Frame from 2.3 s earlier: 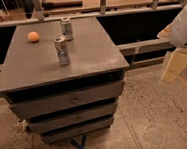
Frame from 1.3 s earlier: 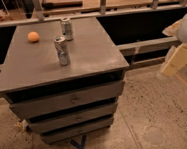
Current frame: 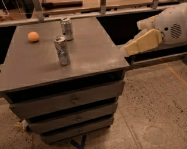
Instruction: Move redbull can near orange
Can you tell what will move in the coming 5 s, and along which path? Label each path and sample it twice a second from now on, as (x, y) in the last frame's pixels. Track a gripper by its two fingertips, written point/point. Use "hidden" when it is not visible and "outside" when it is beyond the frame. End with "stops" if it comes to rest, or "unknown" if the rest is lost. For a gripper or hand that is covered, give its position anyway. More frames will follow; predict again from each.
robot gripper: (122, 52)/(138, 24) (113, 57)/(129, 30) (99, 61)/(115, 36) (87, 65)/(105, 37) (78, 65)/(100, 37) (72, 64)/(97, 37) (68, 65)/(95, 37) (63, 67)/(90, 39) (59, 66)/(86, 41) (55, 64)/(81, 41) (52, 60)/(74, 42)

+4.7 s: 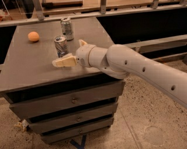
slim Red Bull can: (62, 50) (62, 50) (60, 50) (58, 49) (55, 44) (56, 38) (56, 34) (55, 30) (52, 28) (49, 28) (46, 29)
robot gripper: (54, 63)/(80, 41) (52, 59)/(71, 42) (52, 55)/(64, 44) (52, 50)/(60, 43) (49, 45)/(58, 38) (49, 39)/(59, 33) (49, 34)/(58, 29) (48, 30)/(57, 26) (46, 28)/(55, 24) (43, 28)/(52, 24) (40, 29)/(49, 25)

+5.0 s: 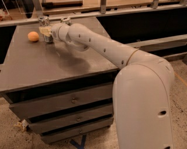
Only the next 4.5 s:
slim Red Bull can: (46, 29) (43, 29) (43, 29) stops
silver-green soda can: (67, 29) (67, 29) (67, 29) (67, 29) (67, 29) (67, 29) (67, 29) (70, 28) (75, 28) (75, 29)
robot gripper: (40, 29)/(49, 25) (37, 29)/(46, 25) (36, 29)/(45, 25) (35, 30)/(44, 26) (36, 31)/(44, 26) (32, 32)/(49, 25) (27, 37)/(55, 22) (34, 39)/(62, 23) (43, 41)/(70, 24) (51, 43)/(80, 25)

